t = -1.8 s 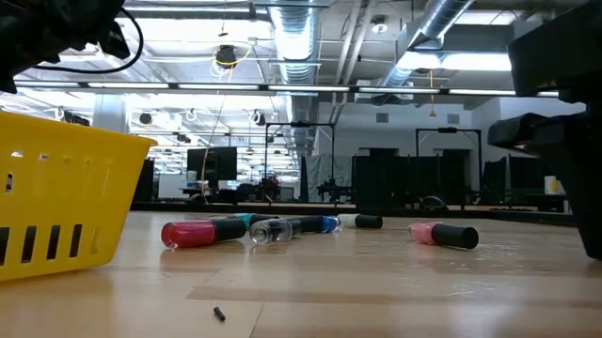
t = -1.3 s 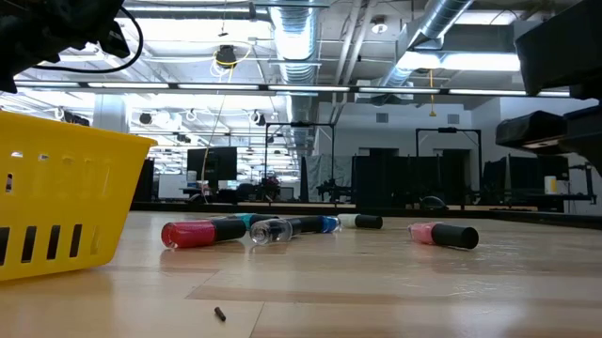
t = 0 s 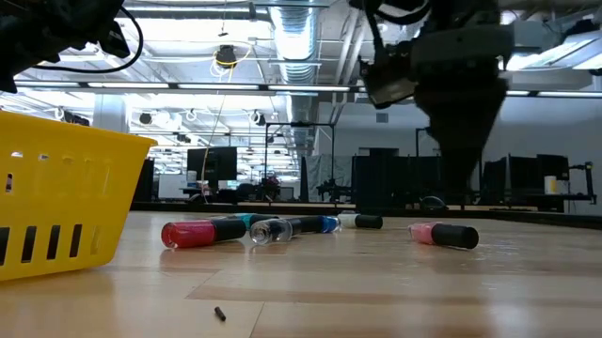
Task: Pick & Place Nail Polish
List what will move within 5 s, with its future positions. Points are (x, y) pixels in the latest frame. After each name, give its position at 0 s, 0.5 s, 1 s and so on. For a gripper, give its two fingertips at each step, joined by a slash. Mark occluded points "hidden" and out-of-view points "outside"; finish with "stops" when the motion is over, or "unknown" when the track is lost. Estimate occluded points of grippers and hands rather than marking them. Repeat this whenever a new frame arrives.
pink nail polish bottle: (443, 235) (445, 235) (443, 235) (438, 235) (414, 208) (333, 120) (219, 21) hidden hidden hidden hidden
robot's left gripper: outside outside outside outside outside outside (146, 71)/(146, 71) stops
robot's right gripper: (444, 160)/(444, 160) (434, 163)/(441, 165) (442, 226)/(452, 214) (455, 222)/(456, 217) (434, 199)/(434, 197) (360, 106)/(361, 106) (247, 35)/(250, 38) outside outside outside (43, 77)/(50, 81)

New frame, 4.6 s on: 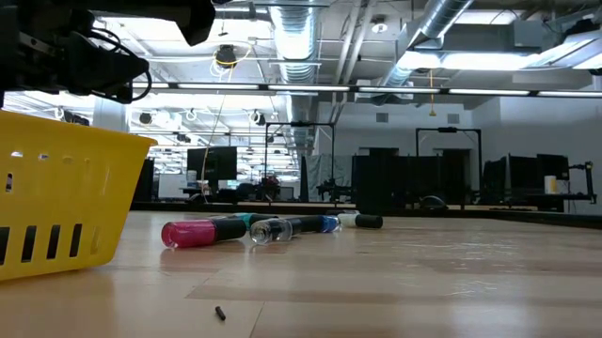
pink nail polish bottle: hidden hidden (33, 111) (27, 166) (14, 244) stops
robot's right gripper: outside (49, 83)/(55, 86) (96, 127)/(99, 127) (113, 144)/(116, 143) (113, 86)/(113, 88) (301, 58)/(295, 57) (337, 101)/(327, 101) (341, 145)/(334, 143) (347, 163)/(339, 162) (352, 176)/(344, 175) (352, 179)/(348, 178)

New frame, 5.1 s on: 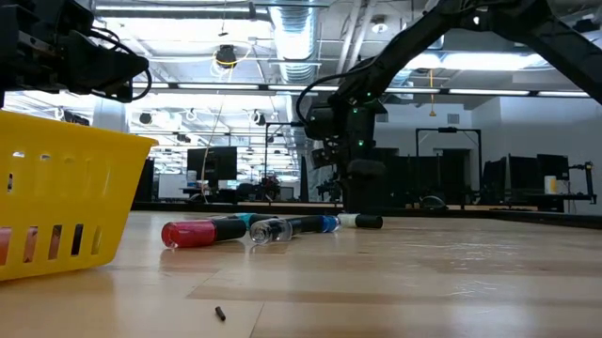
pink nail polish bottle: (14, 244) (14, 244) (14, 244) (14, 244) (14, 244) (14, 244) (14, 244) (23, 244) (37, 245) (45, 245) (45, 245)
purple nail polish bottle: hidden hidden (294, 105) hidden hidden hidden (13, 96) hidden hidden hidden hidden
robot's right gripper: (351, 179)/(348, 178) (346, 157)/(344, 156) (304, 79)/(302, 80) outside (39, 45)/(43, 45) (53, 83)/(55, 84) (103, 123)/(102, 122) (125, 136)/(120, 136) (133, 141)/(125, 140) (337, 38)/(321, 48) (398, 116)/(398, 116)

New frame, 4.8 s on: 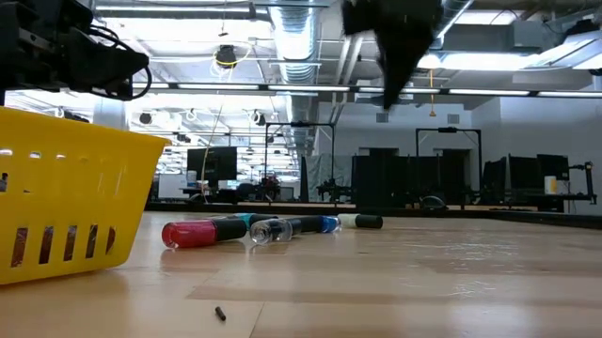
white nail polish bottle: (359, 222) (359, 222) (374, 221) (383, 221) stops
robot's left gripper: (146, 61)/(146, 61) (146, 62)/(146, 62) (152, 71)/(152, 71) stops
robot's right gripper: (386, 68)/(382, 71) (362, 146)/(373, 146) (351, 182)/(363, 176) (361, 187)/(371, 179) (375, 135)/(388, 129) (386, 136)/(403, 128) (382, 162)/(403, 157) (371, 177)/(395, 177) (365, 176)/(383, 176) (379, 179)/(375, 176) (385, 191)/(378, 186)

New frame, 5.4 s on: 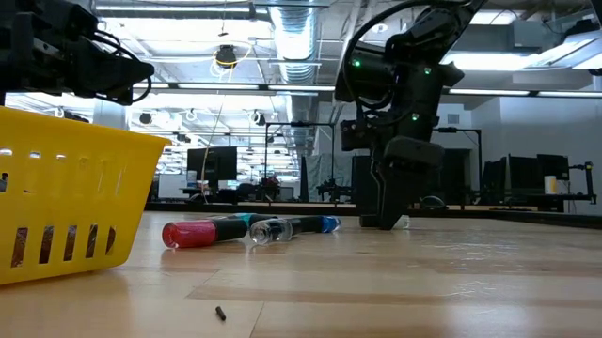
white nail polish bottle: (385, 222) (385, 222) (299, 163) (192, 90) (85, 17) hidden hidden hidden hidden hidden hidden
robot's right gripper: (389, 193)/(385, 189) (390, 193)/(387, 191) (358, 173)/(356, 172) (270, 77)/(269, 80) outside/(119, 1) outside (5, 127)/(20, 127) (105, 56)/(113, 63) (330, 100)/(327, 95) (364, 169)/(344, 160) (338, 174)/(317, 167)

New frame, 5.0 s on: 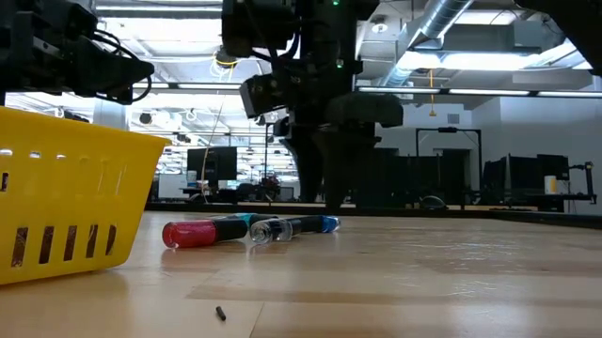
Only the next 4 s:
blue nail polish bottle: (317, 224) (317, 224) (315, 222) (313, 219) hidden hidden (48, 32) (27, 73) (46, 100)
robot's right gripper: (338, 174)/(317, 167) (347, 205)/(325, 196) (338, 205)/(330, 202) (321, 139)/(315, 138) outside (122, 51)/(122, 52) (89, 46)/(93, 50) (87, 100)/(92, 100) (110, 124)/(113, 123)

